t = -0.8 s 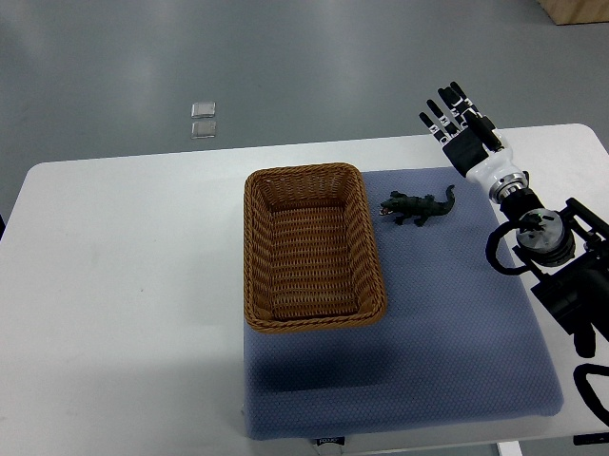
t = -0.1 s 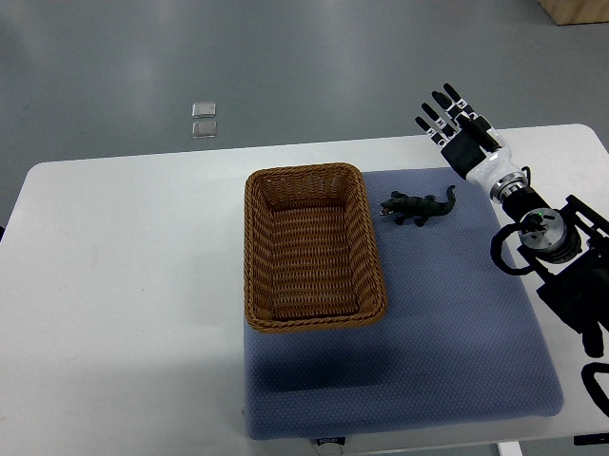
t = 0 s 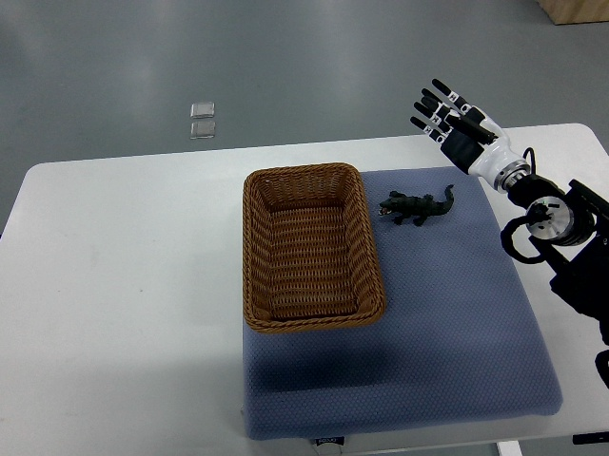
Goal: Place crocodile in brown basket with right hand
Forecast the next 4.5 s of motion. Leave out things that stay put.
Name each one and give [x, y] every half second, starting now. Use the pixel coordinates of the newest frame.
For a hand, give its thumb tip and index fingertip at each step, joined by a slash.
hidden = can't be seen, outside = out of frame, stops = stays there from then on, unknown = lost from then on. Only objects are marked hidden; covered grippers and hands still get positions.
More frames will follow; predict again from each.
dark green toy crocodile: [418, 206] [418, 206] [418, 206] [414, 205] [411, 204] [413, 192] [439, 137] [390, 130] [329, 146] [296, 200]
right robot hand: [451, 119]/[435, 82] [436, 189]/[403, 138] [433, 197]/[398, 152] [430, 204]/[401, 167] [427, 212]/[404, 182] [432, 206]/[412, 182] [466, 150]/[439, 123] [423, 141]/[390, 114] [364, 155]/[327, 129] [324, 209]/[294, 185]

